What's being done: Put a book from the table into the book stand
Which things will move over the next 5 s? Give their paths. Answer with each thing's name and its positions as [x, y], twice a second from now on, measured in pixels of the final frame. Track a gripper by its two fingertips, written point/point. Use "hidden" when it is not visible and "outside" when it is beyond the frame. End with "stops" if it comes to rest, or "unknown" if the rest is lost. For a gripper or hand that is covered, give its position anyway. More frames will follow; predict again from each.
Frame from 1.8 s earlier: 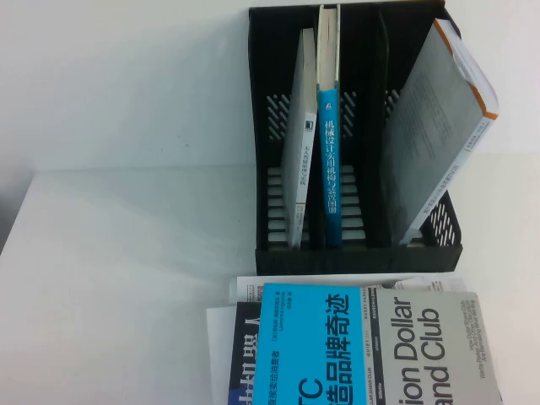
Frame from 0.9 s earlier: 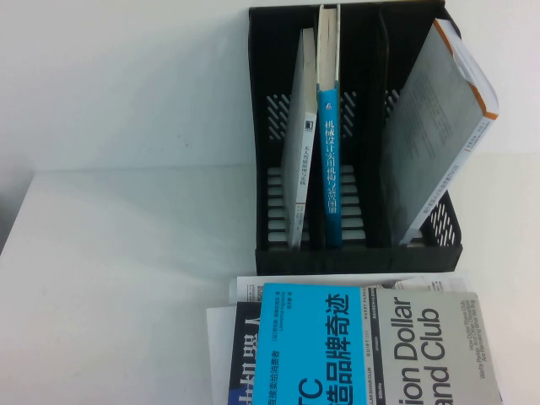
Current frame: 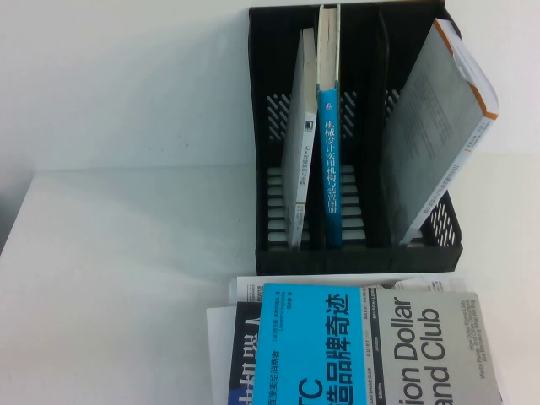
blue and grey Billion Dollar Brand Club book: [374, 359] [374, 359] [374, 359] [374, 359] [374, 359] [374, 359] [374, 359] [374, 359] [345, 359] [332, 357] [325, 356]
left gripper: outside outside outside outside outside [121, 351]/[122, 361] [173, 320]/[174, 329] [166, 288]/[166, 298] [153, 295]/[153, 306] [143, 311]/[143, 321] [135, 325]/[135, 334]
right gripper: outside outside outside outside outside outside outside [506, 363]/[508, 375] [460, 357]/[461, 369] [434, 349]/[435, 362] [426, 343]/[427, 356]

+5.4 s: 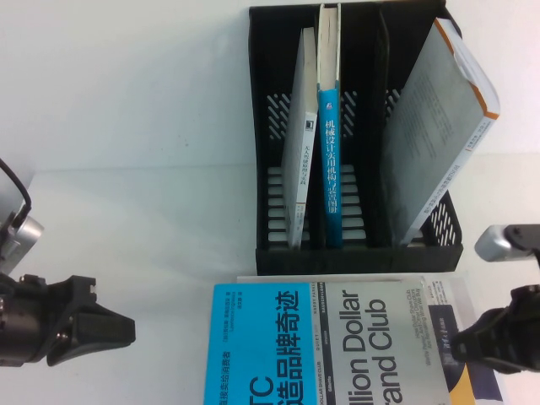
blue and grey Billion Dollar Brand Club book: [325, 356] [305, 357] [289, 357] [289, 357] [289, 357] [282, 354] [240, 287] [181, 157] [208, 130] [235, 103] [251, 123]
left gripper: [132, 327]/[132, 337] [130, 342]/[128, 353] [151, 336]/[139, 356] [186, 321]/[164, 355] [208, 339]/[192, 365] [221, 350]/[211, 359] [184, 276]/[176, 284] [144, 135]/[132, 143] [185, 95]/[166, 104] [226, 56]/[201, 64] [251, 96]/[226, 91]
right gripper: [451, 342]/[453, 354] [421, 355]/[422, 367] [403, 359]/[405, 371] [403, 359]/[405, 371] [403, 359]/[405, 371] [402, 360]/[403, 373] [399, 363]/[401, 375] stops

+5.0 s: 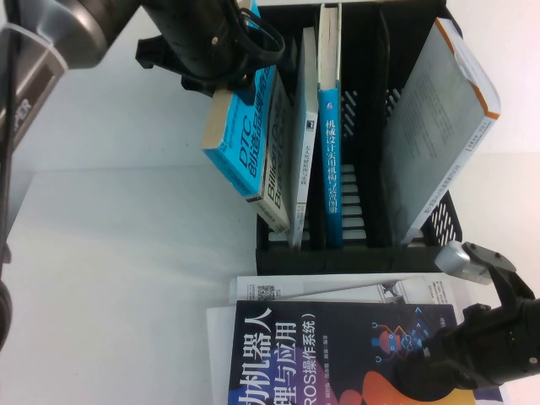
blue and grey Billion Dollar Brand Club book: [251, 123] [285, 151] stops
left gripper: [251, 96]/[226, 91] [257, 64]/[205, 66] [209, 94]/[181, 101] [161, 125]/[157, 136] [156, 229]/[155, 243] [143, 322]/[141, 337] [60, 320]/[63, 334] [15, 391]/[25, 402] outside outside outside

